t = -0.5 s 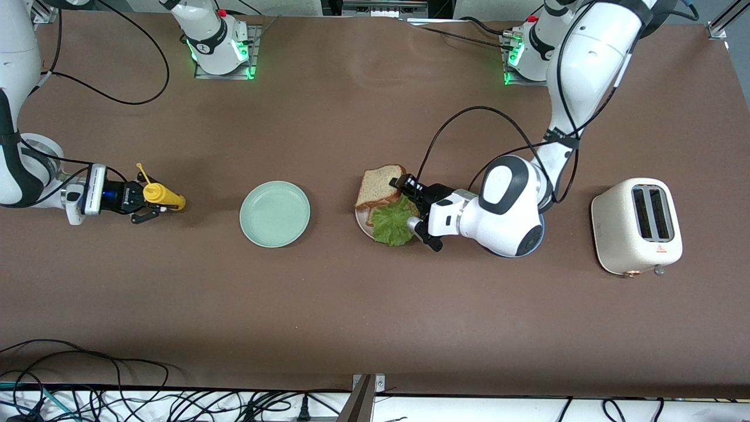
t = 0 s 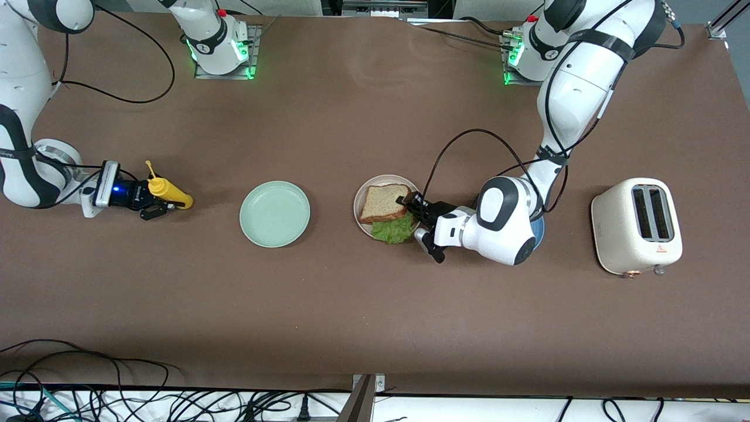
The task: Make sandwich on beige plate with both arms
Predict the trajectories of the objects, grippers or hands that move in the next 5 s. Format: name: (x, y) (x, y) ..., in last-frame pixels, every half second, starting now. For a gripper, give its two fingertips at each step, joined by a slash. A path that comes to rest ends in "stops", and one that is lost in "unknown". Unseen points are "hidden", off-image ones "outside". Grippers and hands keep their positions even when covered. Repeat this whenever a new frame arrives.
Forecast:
robot's left gripper: (398, 199)/(399, 201) (402, 199)/(412, 215) (456, 198)/(475, 221) (519, 172)/(557, 190) (570, 144)/(617, 156) (600, 147)/(646, 153) (596, 132)/(644, 138) stops
robot's right gripper: (184, 203)/(186, 195) (188, 205)/(189, 197) (188, 209)/(191, 197) (180, 219)/(187, 192) (160, 213)/(166, 184) (117, 223)/(118, 190) (79, 226)/(81, 192) (51, 213)/(67, 183) (28, 200)/(66, 185) (29, 191)/(74, 188) (36, 185)/(81, 184)

